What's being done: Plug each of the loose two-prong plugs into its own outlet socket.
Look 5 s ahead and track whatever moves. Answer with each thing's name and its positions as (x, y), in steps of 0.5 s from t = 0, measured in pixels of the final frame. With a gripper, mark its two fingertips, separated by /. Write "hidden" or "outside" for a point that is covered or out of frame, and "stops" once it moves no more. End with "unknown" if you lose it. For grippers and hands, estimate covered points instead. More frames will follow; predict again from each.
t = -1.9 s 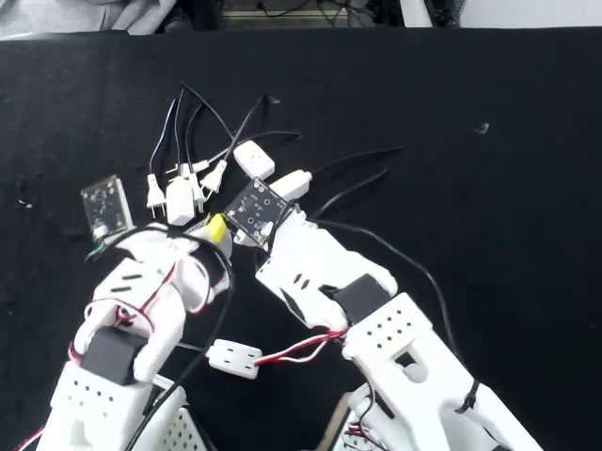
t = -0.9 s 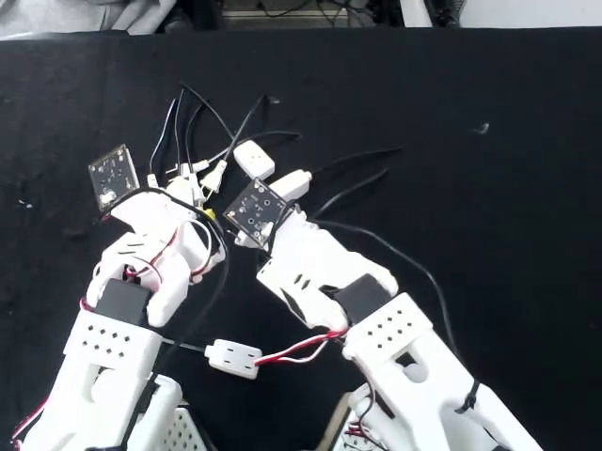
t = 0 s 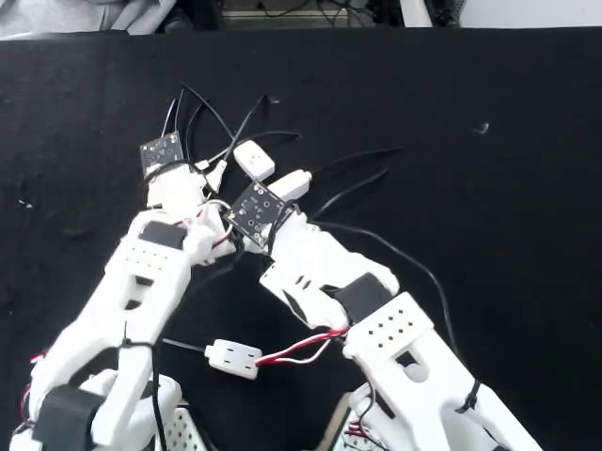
left gripper: (213, 203)/(219, 205) (186, 199)/(193, 201) (202, 207)/(209, 210) (218, 215)/(225, 219) (234, 224)/(241, 228) (233, 222)/(240, 227) (228, 218)/(235, 223) (229, 216)/(236, 219) (228, 216)/(235, 219) (221, 216)/(228, 218) (214, 215)/(221, 217)

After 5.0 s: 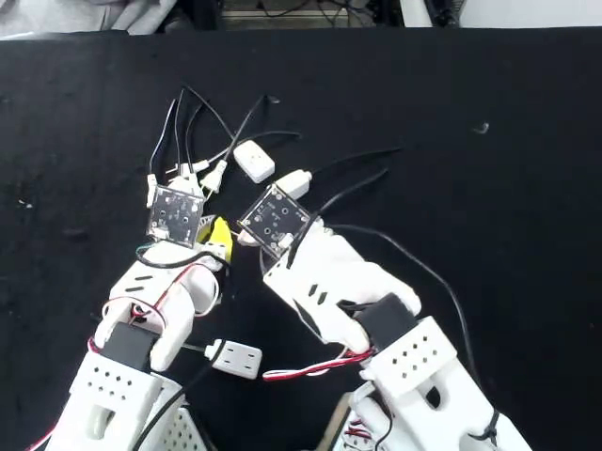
white two-prong plug: (251, 239) (251, 239) (251, 239) (251, 239) (251, 239) (252, 241) (242, 250) (236, 257) stops
left gripper: (214, 215)/(221, 217) (214, 214)/(220, 216) (205, 211)/(212, 212) (193, 203)/(199, 204) (193, 203)/(199, 204) (192, 204)/(199, 203) (194, 193)/(201, 191) (195, 197)/(202, 196) (200, 199)/(208, 199) (199, 201)/(206, 202) (209, 205)/(217, 207)
right gripper: (258, 247)/(264, 236) (258, 247)/(264, 236) (258, 247)/(264, 236) (258, 247)/(264, 236) (258, 247)/(264, 236) (259, 250)/(265, 239) (249, 259)/(256, 248) (245, 268)/(251, 256) stops

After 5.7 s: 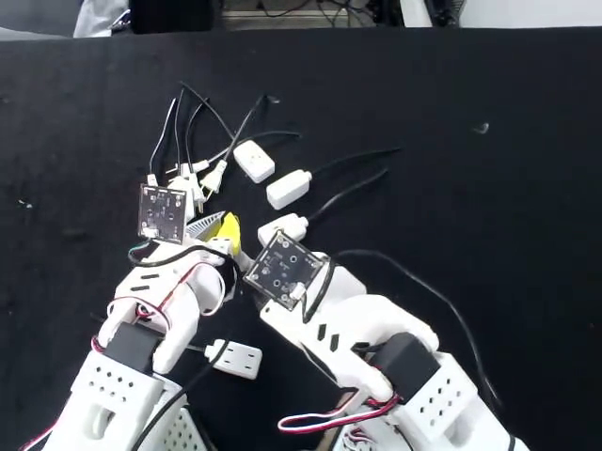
white two-prong plug: (240, 260) (252, 257) (268, 254) hidden (270, 351) (258, 355) (258, 354) (260, 350) (243, 353) (248, 339) (277, 309)
left gripper: (224, 211)/(231, 213) (194, 224)/(201, 225) (157, 239)/(164, 240) (132, 287)/(139, 287) (109, 306)/(116, 305) stops
right gripper: (248, 271)/(255, 259) (261, 268)/(267, 257) (277, 265)/(283, 254) (284, 311)/(289, 300) (276, 358)/(279, 346) (264, 363)/(267, 350) (264, 362)/(267, 350) (267, 358)/(269, 346) (251, 361)/(254, 349) (256, 347)/(260, 335) (284, 318)/(288, 305)

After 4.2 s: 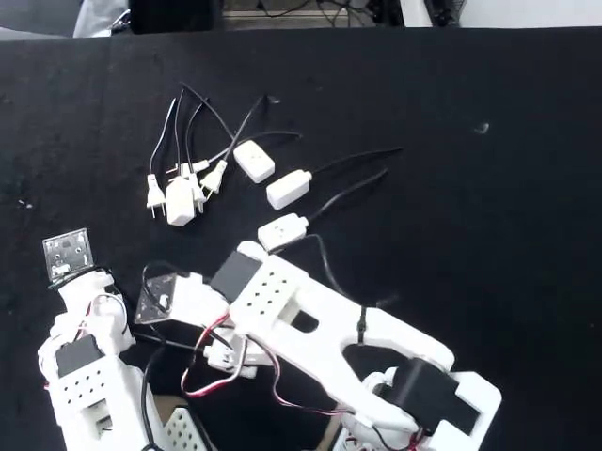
white two-prong plug: (231, 357) (260, 327) (279, 311) (279, 311) (279, 304) (264, 263) (266, 248) (267, 236) (265, 238) (262, 240) (265, 246)
left gripper: (108, 306)/(116, 305) (108, 306)/(116, 305) (108, 306)/(116, 305) (105, 307)/(113, 306) (104, 307)/(112, 306) (83, 250)/(90, 248) (174, 226)/(181, 228) (247, 208)/(253, 212) (243, 211)/(249, 215) (239, 213)/(245, 218) (236, 217)/(243, 221)
right gripper: (240, 365)/(243, 352) (267, 335)/(271, 323) (287, 319)/(291, 307) (287, 319)/(291, 307) (287, 313)/(291, 301) (271, 272)/(277, 261) (270, 257)/(277, 246) (269, 245)/(276, 233) (268, 246)/(276, 235) (267, 248)/(275, 237) (269, 255)/(277, 244)

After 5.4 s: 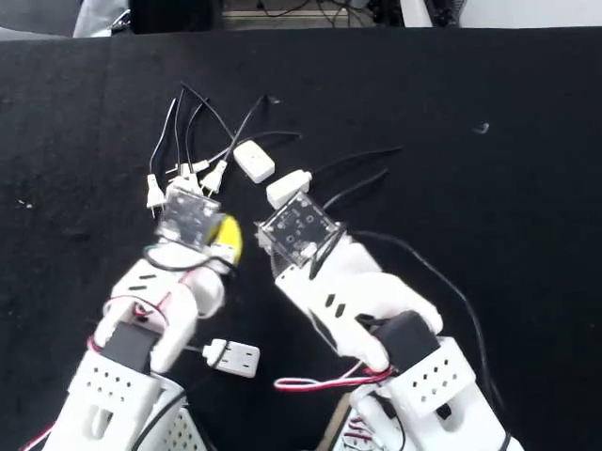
white two-prong plug: (270, 240) (287, 252) hidden hidden hidden (310, 295) (308, 295) (317, 294) (325, 294) (323, 293) (320, 292)
left gripper: (222, 213)/(229, 216) (127, 274)/(134, 275) (113, 290)/(120, 290) (102, 303)/(109, 302) stops
right gripper: (274, 250)/(281, 239) (292, 262)/(299, 251) (272, 308)/(279, 297) (261, 342)/(267, 330) (284, 325)/(289, 314) (306, 308)/(312, 297) (314, 303)/(320, 291) (325, 302)/(329, 290) (334, 301)/(336, 289) (332, 301)/(335, 289) (328, 300)/(331, 288)

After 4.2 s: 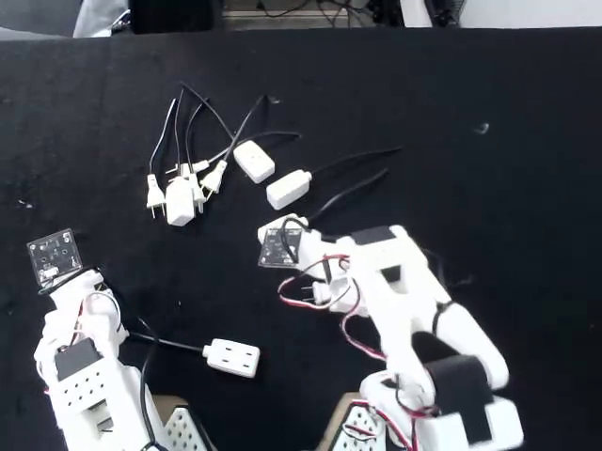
white two-prong plug: (325, 294) (322, 293) (318, 291) (304, 281) (275, 257) (245, 234) (233, 229) (231, 236) (230, 243) stops
left gripper: (100, 303)/(107, 303) (100, 303)/(107, 303) (100, 303)/(107, 303) (114, 287)/(121, 286) (150, 247)/(157, 246) (185, 207)/(193, 206) (199, 195)/(207, 194) (199, 202)/(207, 202) (199, 209)/(207, 210) (199, 213)/(207, 214) (199, 214)/(207, 215)
right gripper: (334, 302)/(337, 289) (330, 301)/(333, 288) (326, 299)/(329, 287) (311, 290)/(316, 277) (281, 266)/(287, 255) (251, 243)/(258, 232) (239, 238)/(246, 227) (238, 246)/(245, 234) (237, 253)/(244, 241) stops

